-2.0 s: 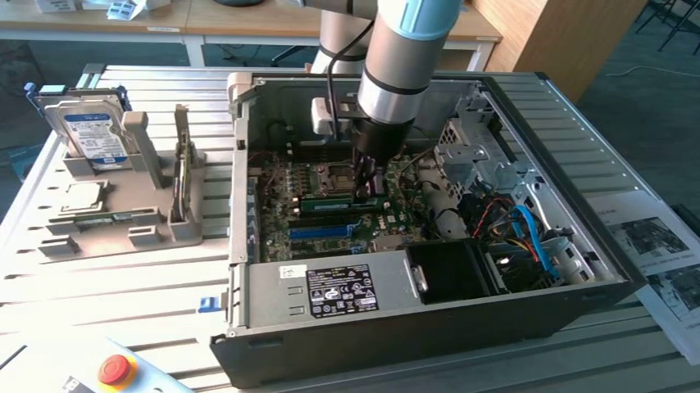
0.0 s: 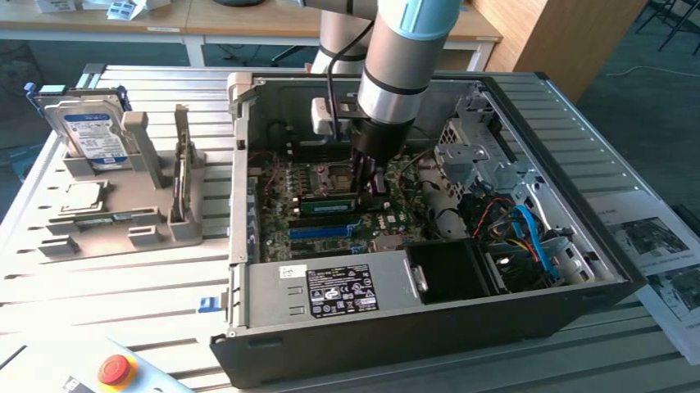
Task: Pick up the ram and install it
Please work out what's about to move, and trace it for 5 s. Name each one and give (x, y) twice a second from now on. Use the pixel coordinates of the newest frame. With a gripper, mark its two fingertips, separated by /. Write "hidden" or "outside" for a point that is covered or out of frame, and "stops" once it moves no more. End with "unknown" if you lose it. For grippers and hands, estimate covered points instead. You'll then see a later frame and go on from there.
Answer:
gripper: (355, 194)/(358, 211) (355, 193)/(359, 209) (356, 189)/(359, 206) (357, 185)/(360, 201) (358, 180)/(361, 197) (359, 174)/(362, 191) (360, 169)/(364, 186) (361, 164)/(365, 181) (362, 159)/(366, 176) (362, 155)/(367, 172) (363, 151)/(368, 168)

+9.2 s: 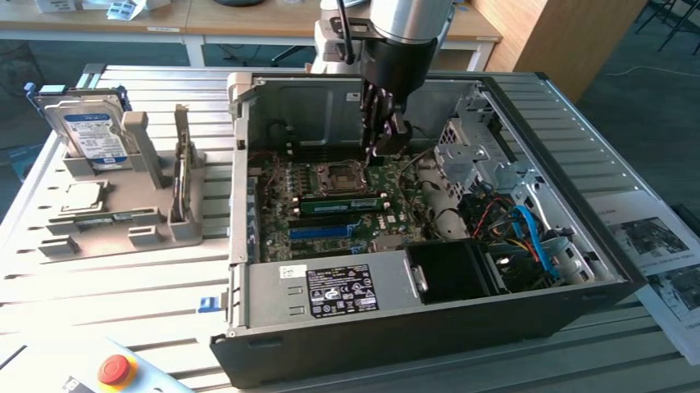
gripper: (367, 148)/(373, 165) (368, 151)/(372, 163) (369, 156)/(370, 158) (370, 157)/(370, 157) (370, 157)/(370, 157) (370, 157)/(370, 157) (370, 157)/(370, 157) (377, 157)/(377, 157) (386, 157)/(386, 157) (393, 157)/(393, 157) (399, 157)/(399, 157)

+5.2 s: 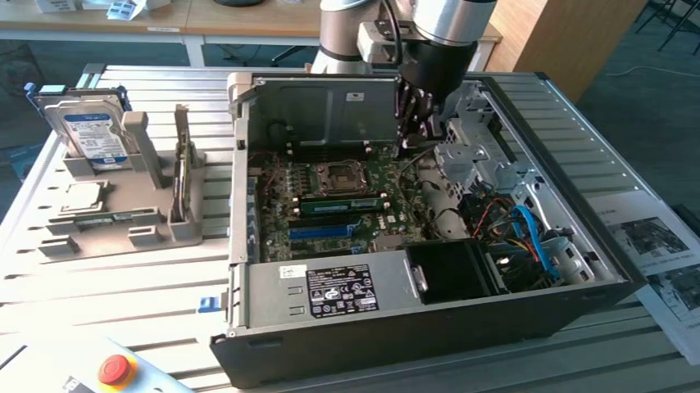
gripper: (401, 156)/(401, 157) (403, 156)/(403, 156) (403, 157)/(403, 157) (402, 158)/(402, 158) (402, 161)/(402, 161) (401, 164)/(401, 164) (400, 166)/(400, 166) (399, 169)/(399, 169) (398, 171)/(399, 171) stops

